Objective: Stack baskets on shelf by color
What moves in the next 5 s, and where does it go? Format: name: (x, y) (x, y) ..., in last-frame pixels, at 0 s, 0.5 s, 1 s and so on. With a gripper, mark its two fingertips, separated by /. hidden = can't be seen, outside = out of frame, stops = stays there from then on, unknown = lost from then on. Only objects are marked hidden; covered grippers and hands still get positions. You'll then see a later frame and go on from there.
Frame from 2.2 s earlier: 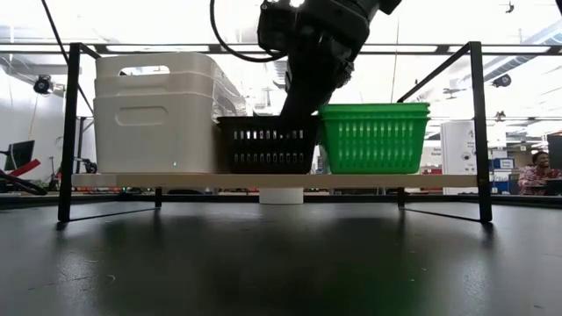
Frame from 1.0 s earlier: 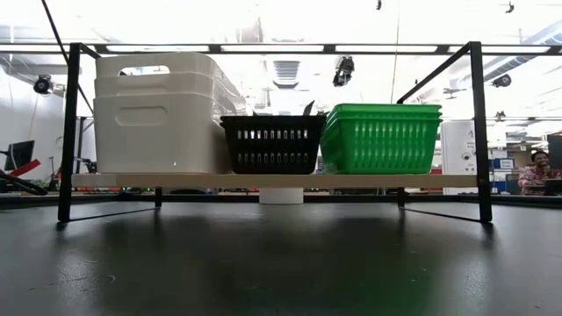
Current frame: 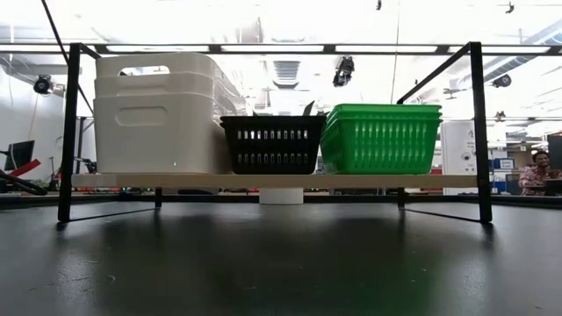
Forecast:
black slotted basket: hidden hidden hidden hidden (492, 2) (330, 4) (311, 32) (295, 56) (293, 62) (294, 68) (294, 83)
right gripper: outside outside outside outside outside outside outside (275, 41)/(278, 43) (274, 50)/(278, 52) (275, 61)/(278, 62) (273, 80)/(277, 81)

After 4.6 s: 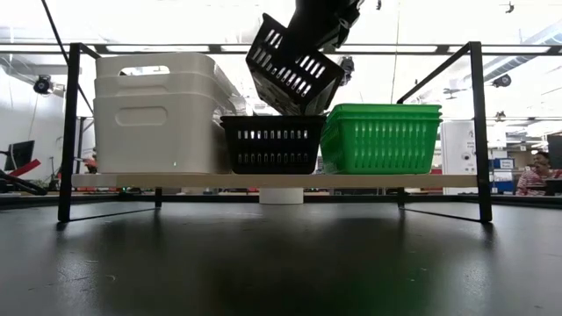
black slotted basket: (295, 69) (293, 87) (293, 89) (285, 110) (277, 132) (276, 136) stops
right gripper: (275, 63)/(278, 65) (273, 84)/(277, 85) (270, 88)/(279, 90) (274, 70)/(282, 73) (278, 52)/(284, 57) (373, 17)/(377, 20) outside (450, 0)/(454, 2) (474, 0)/(478, 1) (460, 9)/(457, 15) (459, 10)/(455, 17)

